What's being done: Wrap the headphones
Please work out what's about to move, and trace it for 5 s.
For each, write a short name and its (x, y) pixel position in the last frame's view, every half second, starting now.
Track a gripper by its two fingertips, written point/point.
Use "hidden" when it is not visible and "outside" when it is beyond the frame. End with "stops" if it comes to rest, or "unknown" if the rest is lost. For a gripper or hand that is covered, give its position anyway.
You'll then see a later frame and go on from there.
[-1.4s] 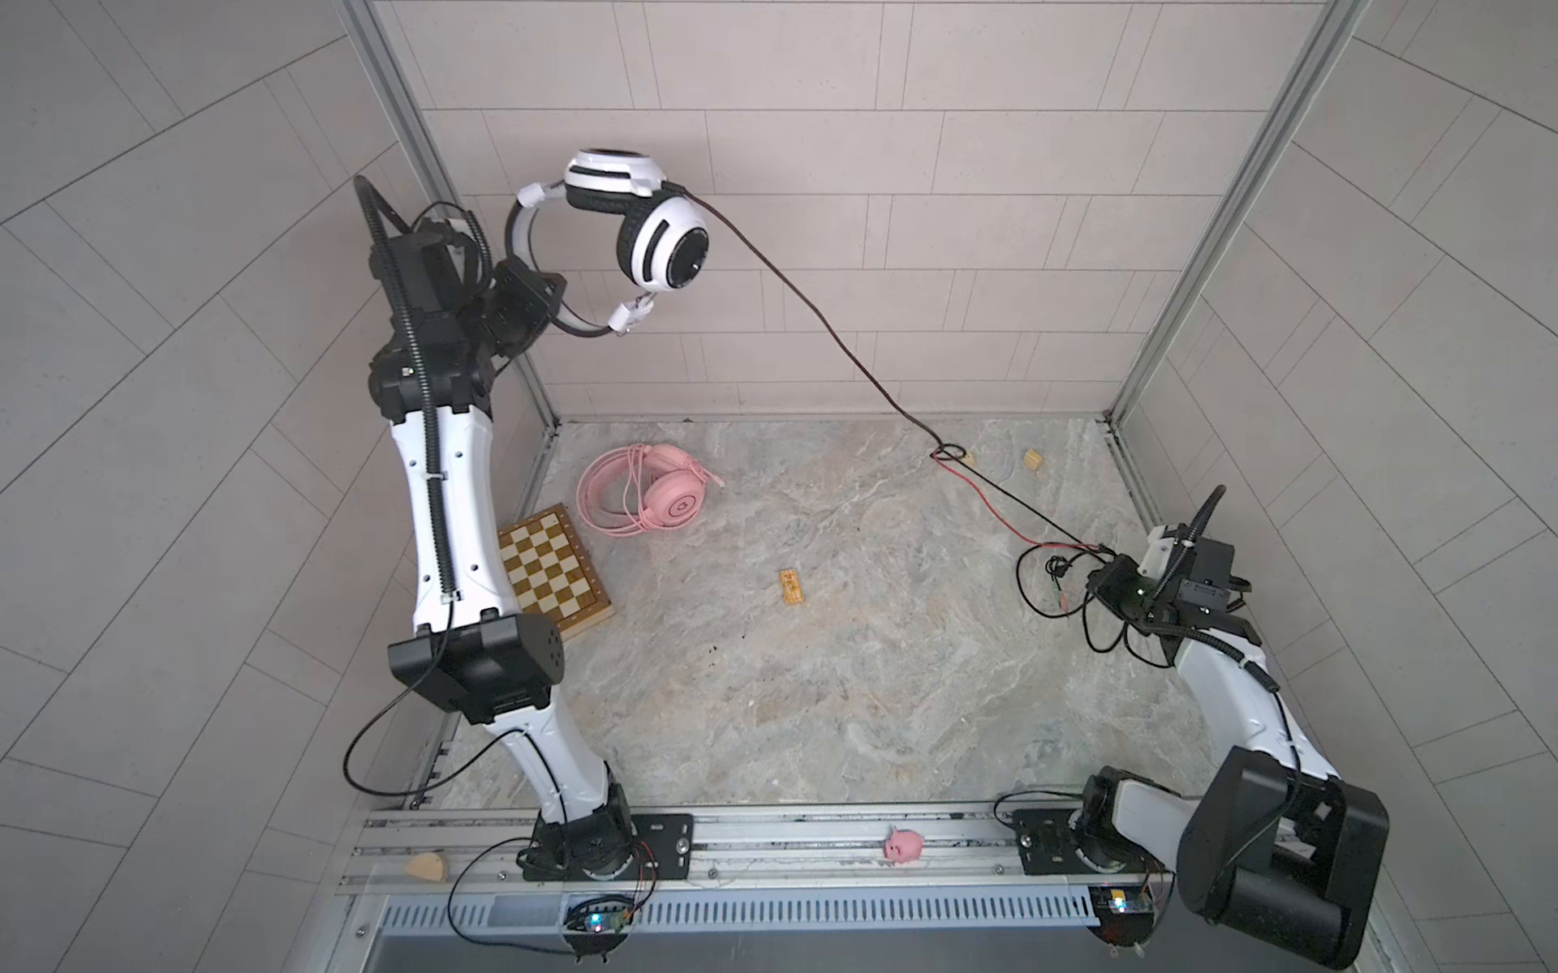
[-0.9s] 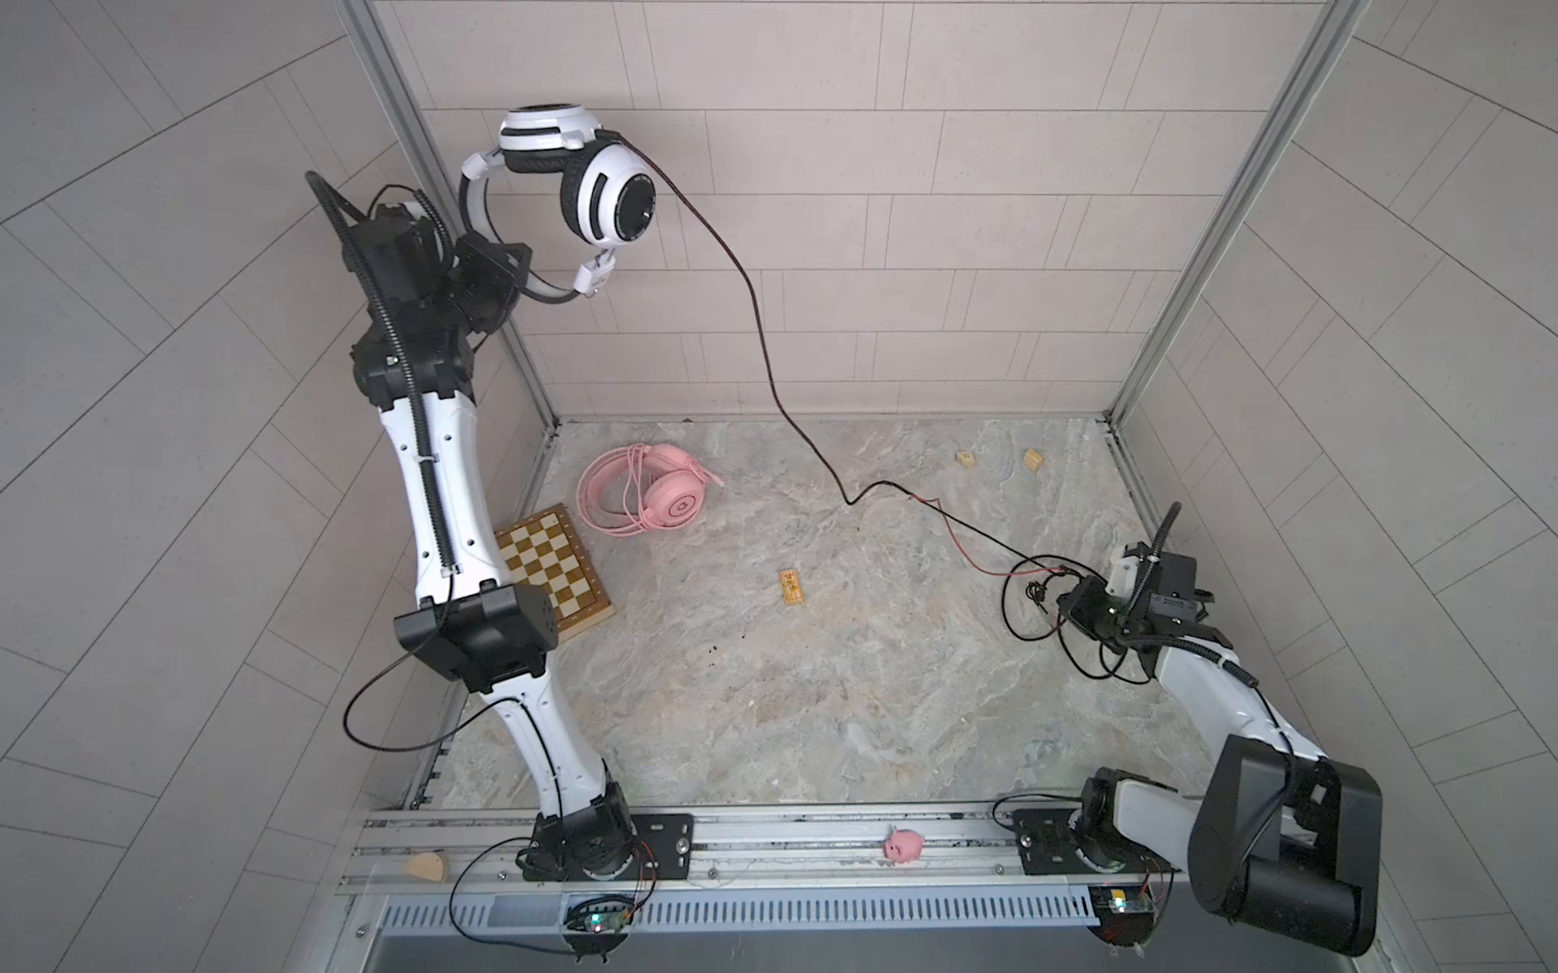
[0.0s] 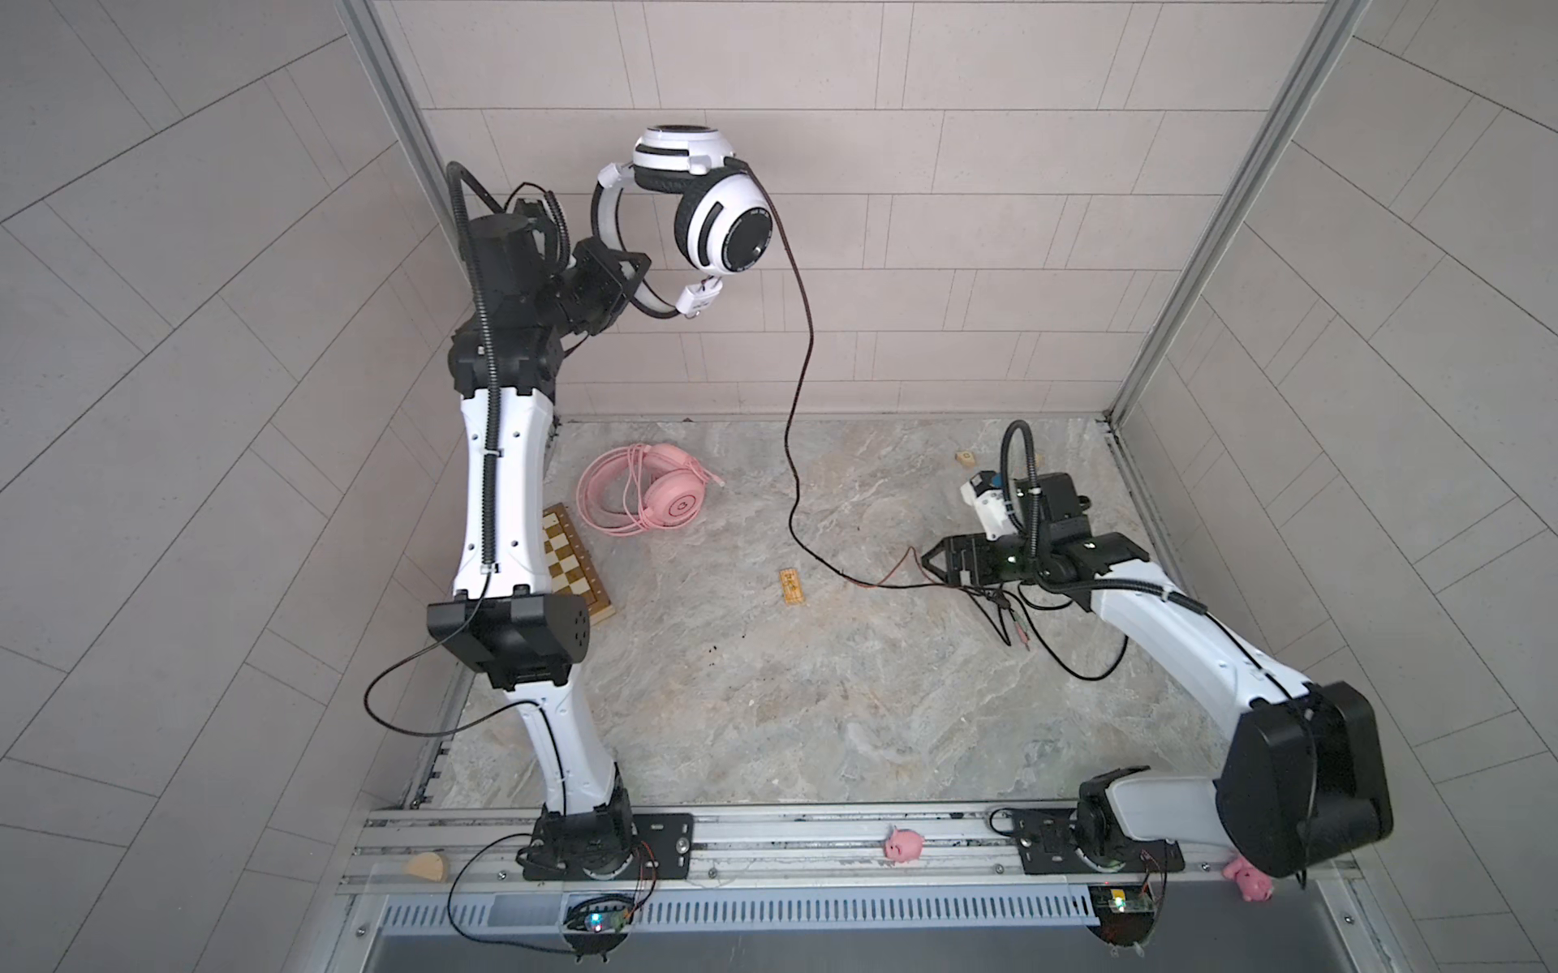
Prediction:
white and black wired headphones: (691, 214) (700, 250) (709, 285) (725, 321) (746, 325) (745, 300) (743, 288) (741, 284) (751, 314) (766, 363) (791, 412)
left gripper: (645, 258)/(638, 272) (648, 294)/(640, 309) (650, 331)/(643, 345) (659, 367)/(652, 382) (684, 367)/(677, 382) (684, 342)/(678, 356) (683, 329)/(678, 344) (686, 327)/(681, 341) (690, 350)/(685, 364) (695, 385)/(690, 400) (709, 418)/(704, 433)
right gripper: (920, 557)/(927, 572) (889, 556)/(896, 571) (858, 555)/(865, 570) (837, 550)/(844, 565) (829, 556)/(836, 570) (805, 540)/(813, 554) (793, 549)/(800, 562) (793, 552)/(798, 561) (831, 556)/(836, 563) (886, 565)/(892, 572) (939, 566)/(946, 573)

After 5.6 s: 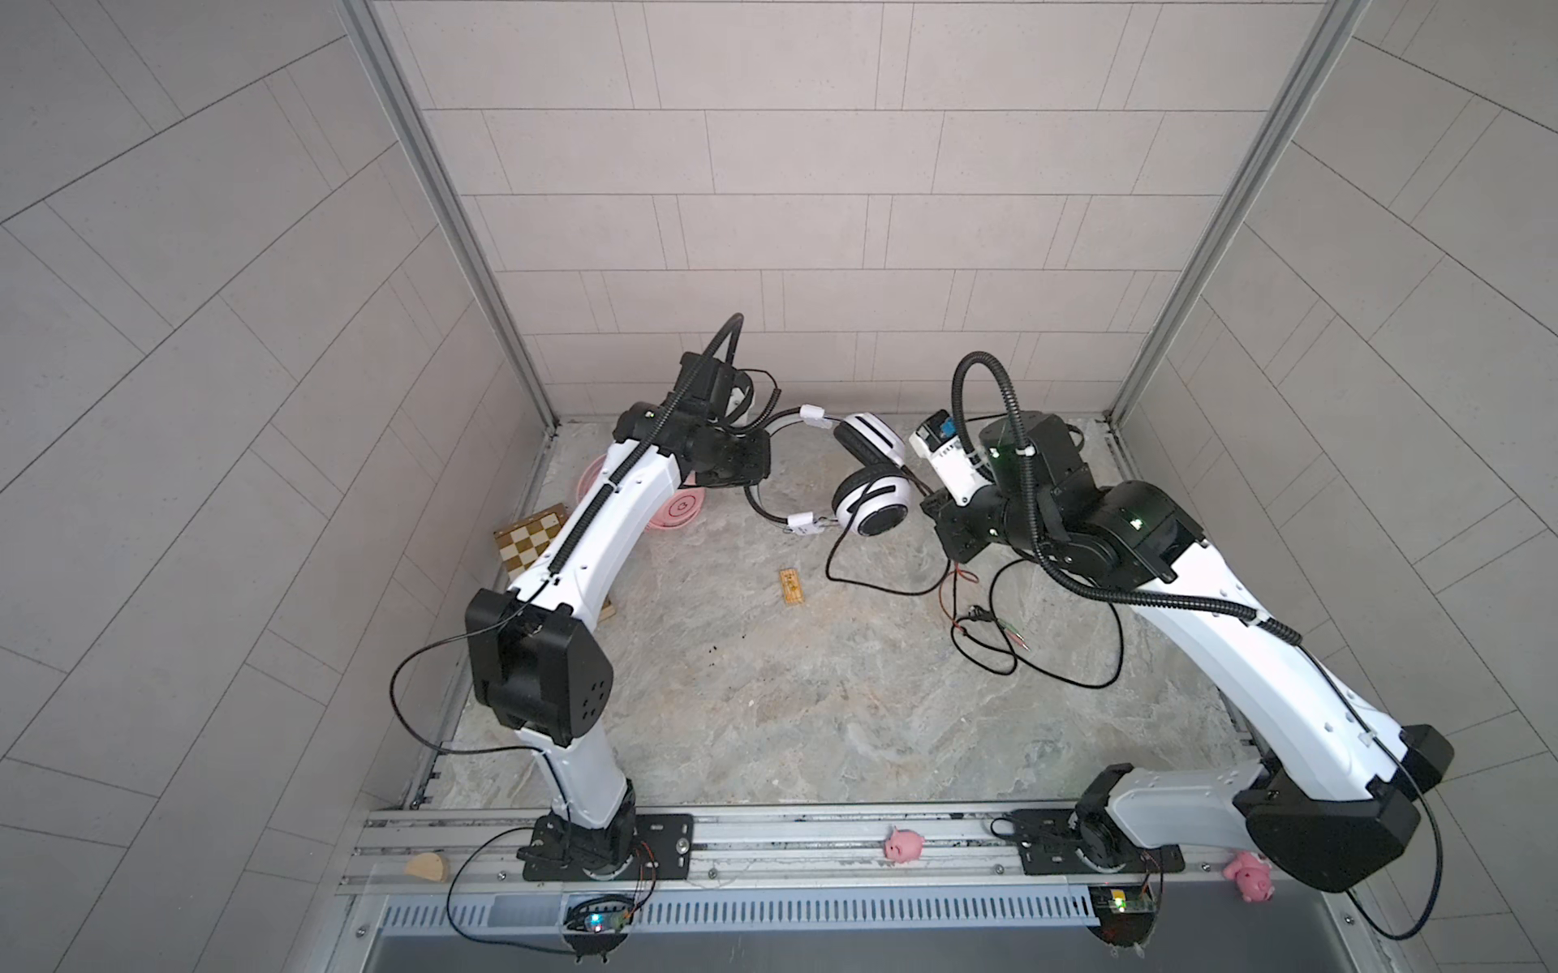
white and black wired headphones: (847, 474) (857, 499) (861, 506) (867, 511) (867, 504) (863, 445) (838, 402) (821, 377) (802, 368) (806, 407) (826, 469)
left gripper: (764, 457)/(760, 472) (781, 474)/(777, 489) (791, 482)/(786, 497) (801, 488)/(796, 503) (794, 475)/(789, 490) (780, 434)/(777, 449) (751, 412)/(749, 427) (735, 397)/(735, 412) (723, 394)/(723, 409) (731, 417)/(731, 432) (755, 451)/(752, 465)
right gripper: (944, 545)/(952, 552) (940, 457)/(944, 465) (938, 453)/(943, 460) (936, 445)/(940, 452) (935, 476)/(940, 484) (911, 507)/(916, 515) (892, 533)/(897, 540) (883, 553)/(887, 560) (866, 563)/(871, 570) (865, 543)/(870, 550) (881, 514)/(886, 522)

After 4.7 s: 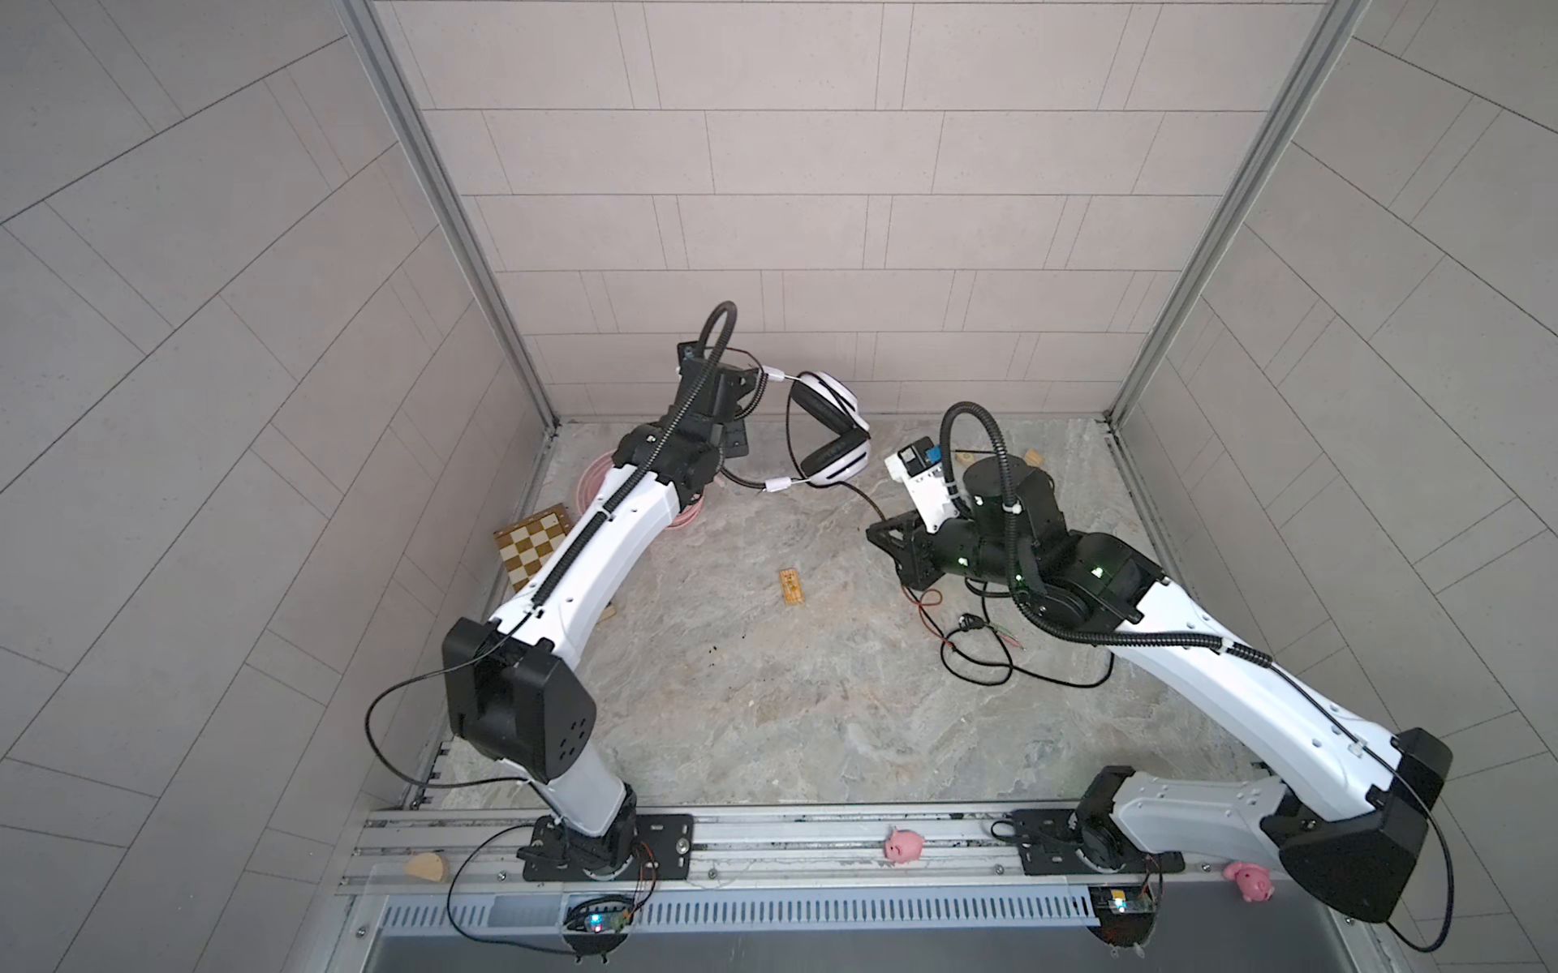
white and black wired headphones: (811, 431) (839, 502) (864, 559) (876, 555) (867, 547) (869, 545) (881, 506) (869, 468) (840, 380) (784, 320) (760, 298)
left gripper: (738, 431)/(738, 445) (770, 468)/(765, 482) (797, 499)/(787, 511) (801, 499)/(791, 511) (792, 489)/(785, 501) (799, 489)/(791, 501) (817, 464)/(813, 478) (805, 437)/(803, 451) (775, 365)/(774, 379) (717, 325)/(715, 339) (690, 314)/(687, 328)
right gripper: (867, 530)/(872, 538) (894, 501)/(899, 508) (915, 478)/(919, 485) (910, 484)/(915, 491) (901, 494)/(906, 502) (901, 496)/(906, 504) (913, 523)/(918, 530) (897, 546)/(902, 554) (864, 573)/(869, 580) (886, 581)/(891, 588) (906, 585)/(911, 594)

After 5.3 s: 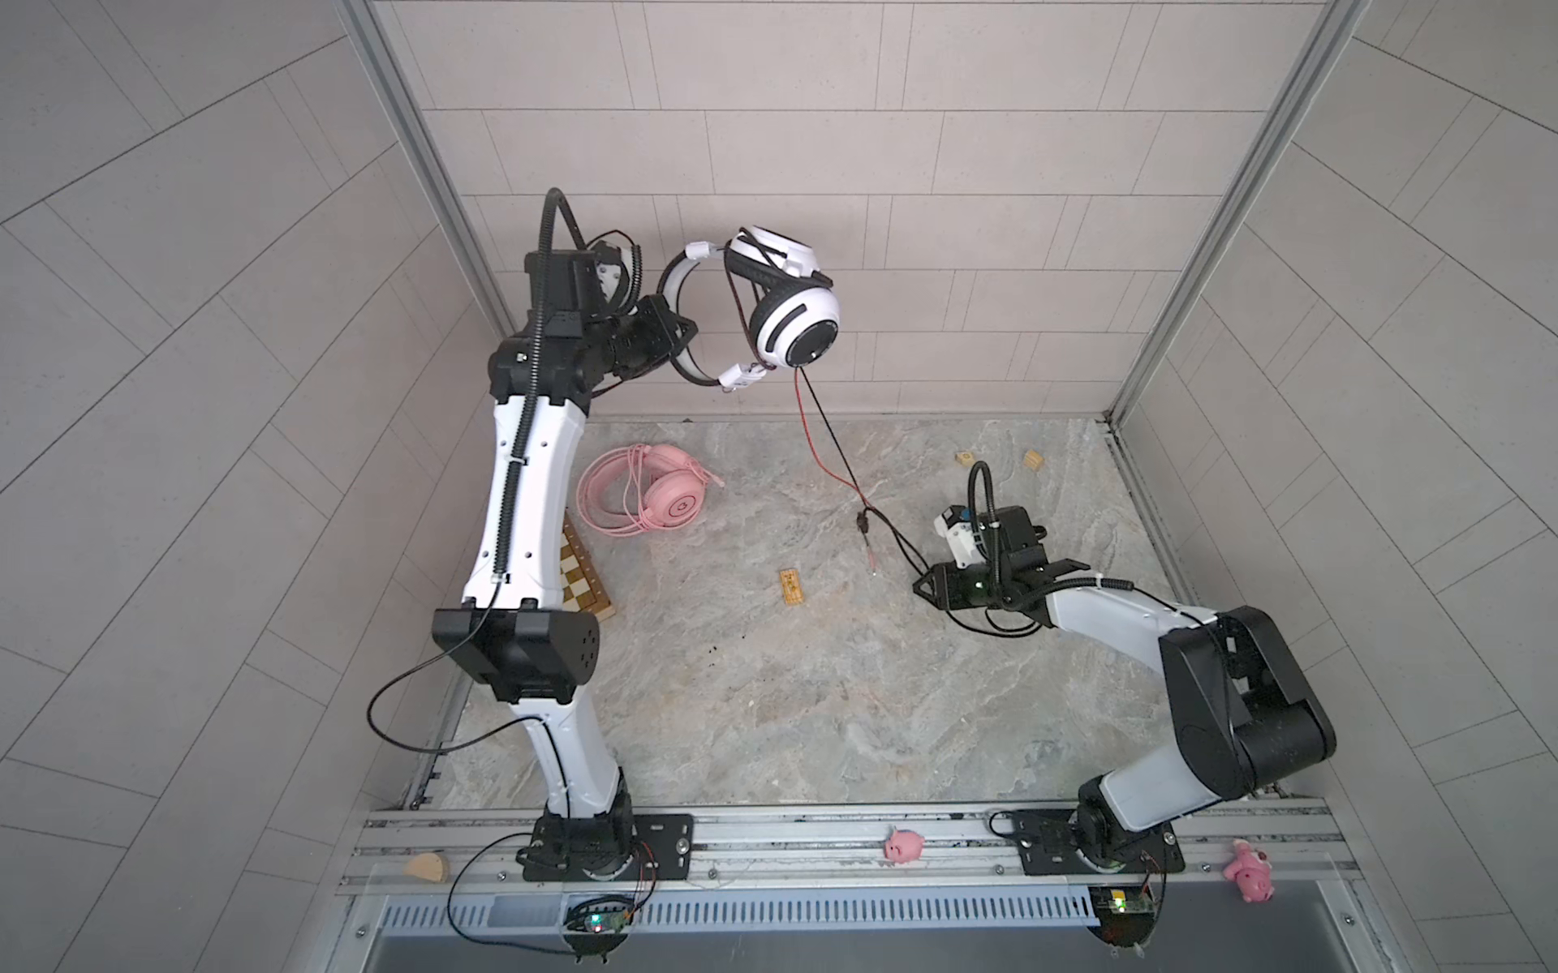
white and black wired headphones: (767, 304) (830, 343) (825, 346) (826, 349) (829, 354) (833, 360) (835, 365) (837, 370) (757, 338) (689, 328) (741, 347)
left gripper: (696, 321)/(691, 336) (760, 345)/(757, 360) (755, 348)/(752, 363) (755, 352)/(752, 366) (756, 360)/(754, 374) (757, 367)/(755, 382) (758, 371)/(756, 386) (760, 375)/(757, 389) (679, 355)/(674, 370) (609, 353)/(604, 367) (660, 365)/(655, 379)
right gripper: (913, 584)/(918, 594) (893, 559)/(901, 574) (835, 534)/(842, 548) (801, 514)/(808, 529) (798, 508)/(806, 521) (796, 501)/(803, 513) (796, 499)/(802, 508) (796, 496)/(801, 504) (847, 530)/(852, 538) (908, 547)/(913, 555) (879, 520)/(884, 527)

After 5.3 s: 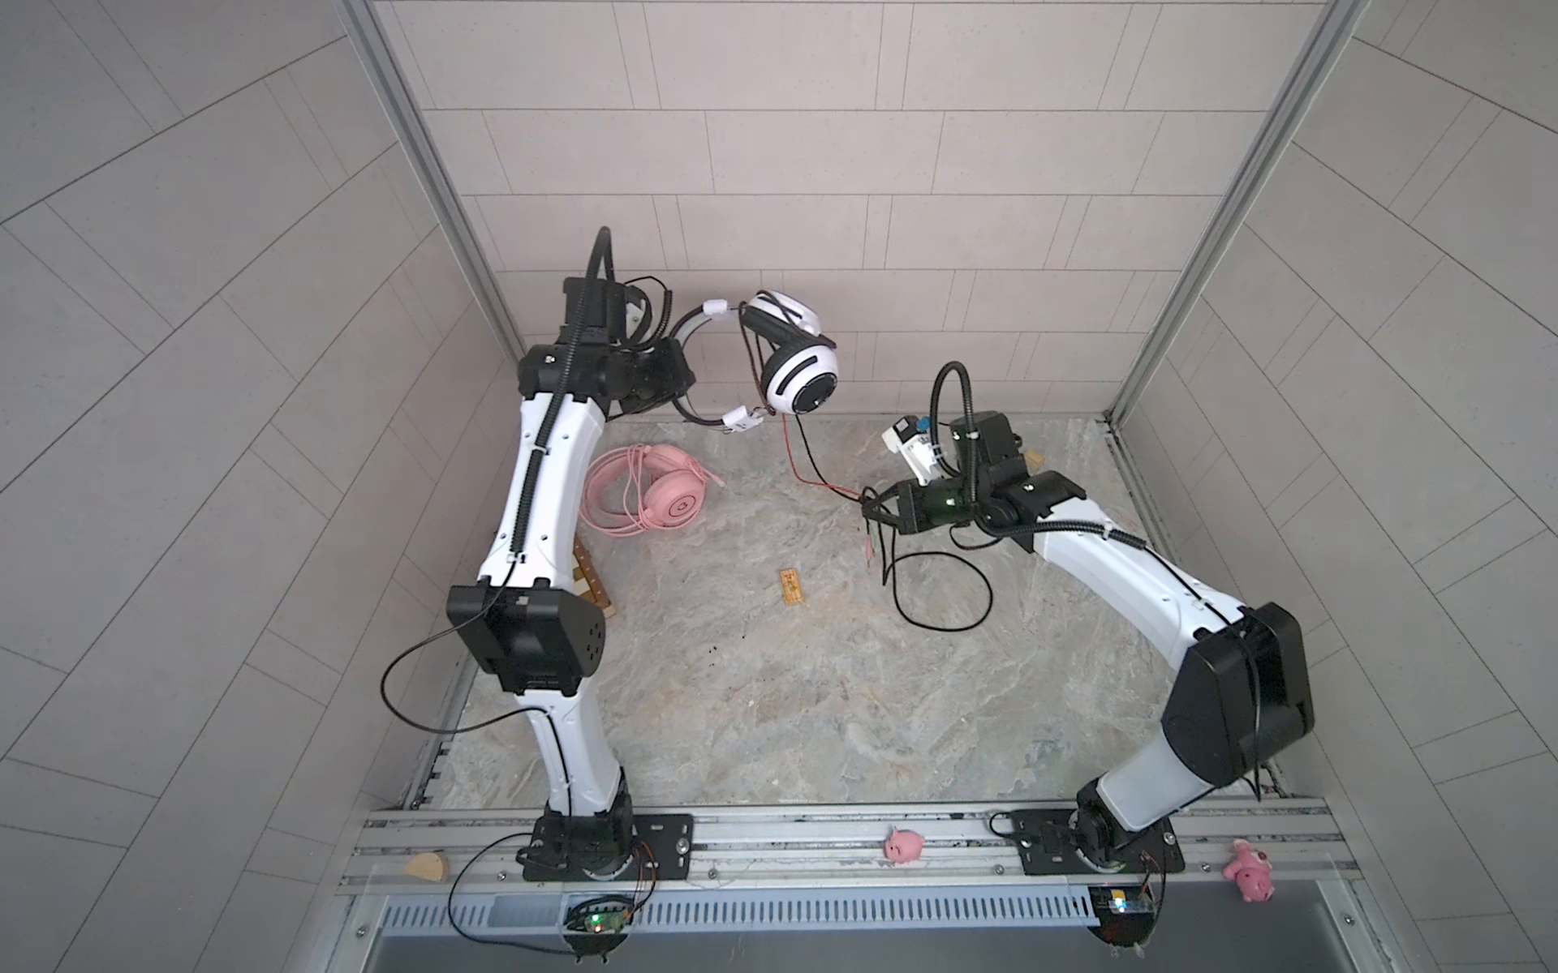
white and black wired headphones: (772, 358) (778, 368) (784, 377) (782, 374) (781, 367) (788, 350) (807, 347) stops
left gripper: (691, 372)/(686, 387) (699, 382)/(694, 397) (706, 392)/(701, 406) (705, 390)/(700, 405) (702, 384)/(697, 398) (707, 363)/(702, 378) (725, 357)/(720, 372) stops
right gripper: (862, 504)/(867, 511) (839, 501)/(844, 510) (821, 498)/(826, 508) (862, 493)/(867, 501) (915, 502)/(920, 509) (969, 534)/(975, 545) (936, 522)/(946, 541) (829, 524)/(838, 541) (821, 505)/(830, 521) (826, 498)/(833, 512) (836, 502)/(843, 515)

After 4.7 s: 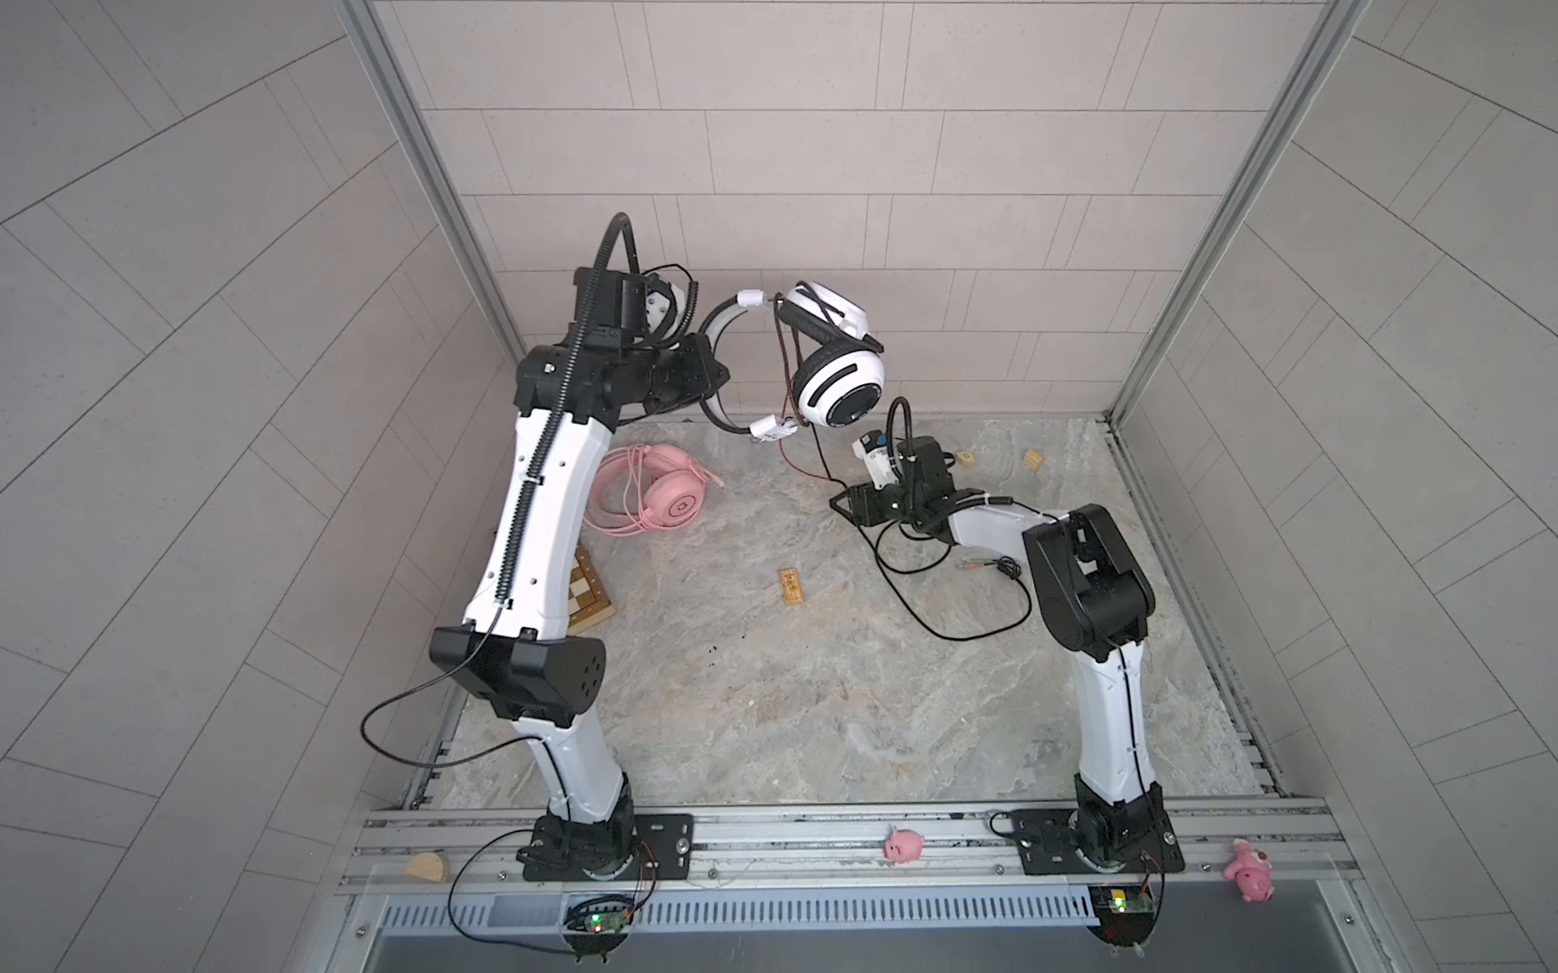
white and black wired headphones: (811, 358) (811, 358) (807, 354) (789, 338) (772, 321) (784, 344) (817, 399) (848, 484) (861, 547) (860, 532) (874, 504)
left gripper: (728, 367)/(723, 382) (728, 367)/(723, 382) (725, 365)/(720, 380) (709, 354)/(706, 369) (694, 343)/(691, 358) (709, 350)/(707, 365) (755, 384)/(751, 398) (801, 443)/(794, 455) (800, 483)/(791, 495) (790, 477)/(784, 490) (799, 469)/(794, 483)
right gripper: (830, 499)/(837, 513) (834, 502)/(841, 513) (826, 504)/(831, 511) (844, 556)/(849, 563) (862, 608)/(867, 615) (886, 587)/(891, 595) (928, 519)/(932, 526) (981, 428)/(985, 435) (953, 422)/(958, 429) (924, 488)/(929, 495) (909, 505)/(914, 512)

